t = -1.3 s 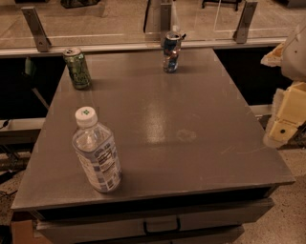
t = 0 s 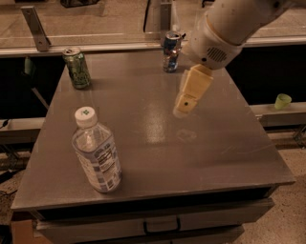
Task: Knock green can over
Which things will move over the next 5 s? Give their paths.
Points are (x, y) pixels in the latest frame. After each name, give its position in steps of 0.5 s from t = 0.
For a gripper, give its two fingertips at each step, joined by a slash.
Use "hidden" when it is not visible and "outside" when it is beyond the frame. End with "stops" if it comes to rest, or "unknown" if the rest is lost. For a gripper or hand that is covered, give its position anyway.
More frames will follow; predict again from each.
green can: (77, 69) (77, 69) (77, 69) (77, 69) (77, 69) (77, 69) (77, 69) (79, 67) (93, 63) (111, 61) (122, 67)
robot gripper: (179, 114)/(183, 50) (139, 103)/(148, 44) (134, 102)/(145, 47) (111, 94)/(124, 48) (87, 86)/(103, 50) (66, 80)/(83, 52) (61, 76)/(73, 57) (65, 70)/(71, 59) (80, 67)/(86, 57) (99, 66)/(104, 55) (111, 73)/(116, 62)

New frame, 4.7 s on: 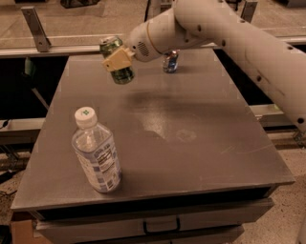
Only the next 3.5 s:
green can: (117, 61) (125, 71) (133, 81) (136, 90) (128, 97) (116, 105) (114, 108) (112, 112)
robot gripper: (105, 66)/(110, 55) (114, 77)/(119, 66) (122, 89)/(127, 76) (126, 100)/(131, 86) (119, 111)/(124, 94) (117, 119)/(126, 83) (124, 122)/(133, 78) (155, 112)/(165, 61)

